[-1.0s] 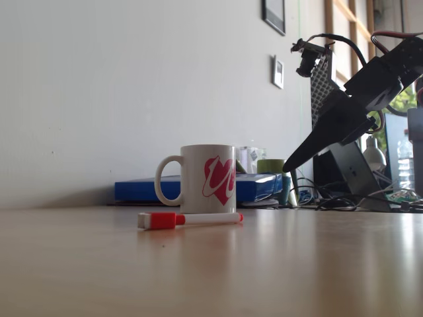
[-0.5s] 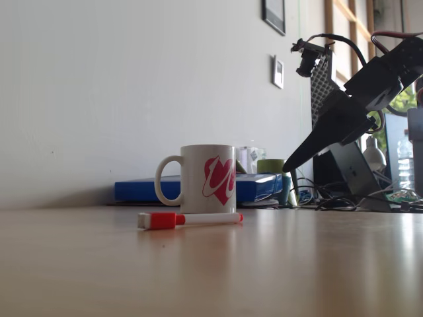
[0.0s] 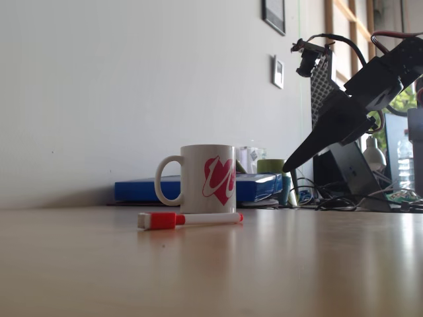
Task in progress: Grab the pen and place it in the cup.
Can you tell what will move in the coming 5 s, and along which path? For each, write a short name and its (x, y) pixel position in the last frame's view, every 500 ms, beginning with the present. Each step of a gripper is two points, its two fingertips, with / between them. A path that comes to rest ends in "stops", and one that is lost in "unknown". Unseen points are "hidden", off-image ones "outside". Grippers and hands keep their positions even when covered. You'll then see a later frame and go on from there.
red and white marker pen: (190, 220) (190, 220) (190, 220) (190, 220) (190, 220) (190, 220) (200, 220) (190, 183) (204, 97) (197, 89) (204, 132)
gripper: (282, 170)/(282, 170) (282, 170)/(282, 170) (279, 171)/(285, 166) (275, 172)/(270, 164) (236, 206)/(216, 201) (240, 234)/(218, 232) (238, 232)/(234, 232) (239, 232)/(236, 232) (211, 96)/(212, 95) (202, 107)/(204, 107) (208, 146)/(211, 146)

